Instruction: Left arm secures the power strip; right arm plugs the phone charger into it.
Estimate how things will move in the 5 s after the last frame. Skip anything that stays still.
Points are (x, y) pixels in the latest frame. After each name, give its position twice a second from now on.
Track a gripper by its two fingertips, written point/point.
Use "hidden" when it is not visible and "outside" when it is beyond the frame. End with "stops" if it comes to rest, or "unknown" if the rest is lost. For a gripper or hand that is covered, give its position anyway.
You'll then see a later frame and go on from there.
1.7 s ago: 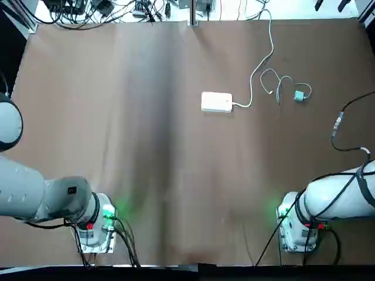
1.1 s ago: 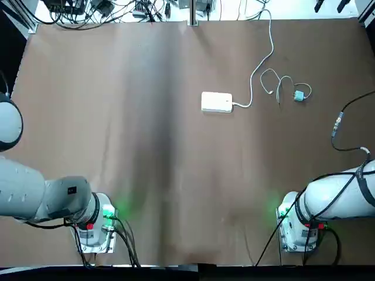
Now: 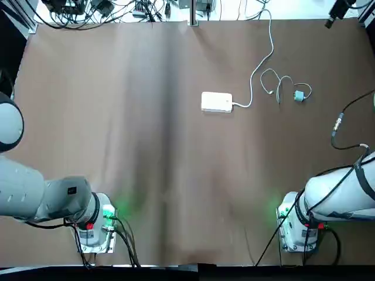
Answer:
left gripper: (60, 12)/(73, 5) (82, 22)/(98, 13) (103, 30)/(118, 20) (129, 42)/(143, 33) (148, 55)/(159, 48) (164, 68)/(171, 62) (180, 76)/(182, 74) (192, 82)/(193, 80) (198, 88)/(199, 86) (203, 94)/(205, 92) (207, 98)/(208, 96)
right gripper: (326, 26)/(329, 28) (327, 41)/(329, 49) (315, 62)/(320, 73) (308, 79)/(314, 92) (305, 85)/(310, 98) (302, 87)/(306, 102) (300, 89)/(303, 104) (298, 90)/(300, 104) (297, 90)/(299, 103) stops

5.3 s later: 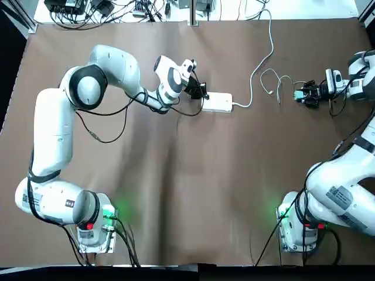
white phone charger with cable: (299, 95) (302, 86) (303, 66) (300, 47) (283, 41) (261, 44) (246, 54) (238, 67) (233, 78) (228, 89) (226, 91)
right gripper: (297, 90)/(298, 100) (300, 81)/(300, 91) (301, 62)/(303, 69) (298, 44)/(301, 50) (279, 40)/(283, 43) (256, 45)/(262, 45) (241, 54)/(250, 53) (234, 67)/(243, 66) (228, 77)/(238, 77) (223, 88)/(232, 88) (221, 90)/(230, 90)

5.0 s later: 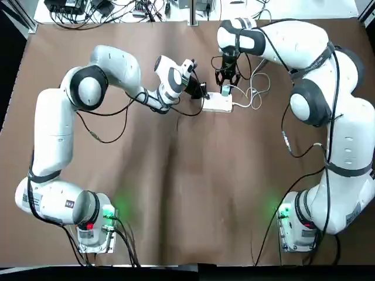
white phone charger with cable: (226, 91) (223, 92) (223, 95) (221, 97) stops
right gripper: (221, 90)/(230, 90) (219, 91)/(228, 91) (218, 94)/(228, 94) (216, 96)/(226, 96) (216, 97)/(226, 97) (216, 97)/(226, 97) (216, 97)/(226, 97) (216, 98)/(226, 98) (215, 98)/(227, 98) (213, 99)/(229, 99) (212, 100)/(230, 100)

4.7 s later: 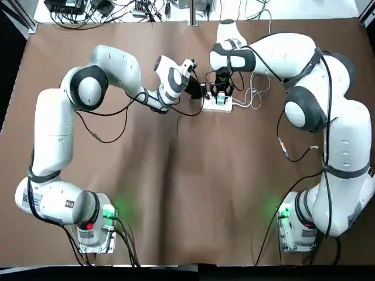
left gripper: (208, 99)/(209, 97) (208, 99)/(209, 97) (208, 99)/(209, 97) (208, 95)/(209, 93) (208, 90)/(210, 87) (204, 82)/(206, 80) (192, 71)/(193, 69) (168, 55)/(172, 53) (136, 36)/(145, 35) (112, 26)/(122, 23) (87, 16)/(99, 11)
right gripper: (212, 100)/(230, 100) (212, 100)/(230, 100) (216, 93)/(234, 93) (238, 69)/(255, 72) (270, 36)/(287, 41) (288, 18)/(305, 25) outside (315, 3)/(337, 6) (316, 2)/(339, 4) stops

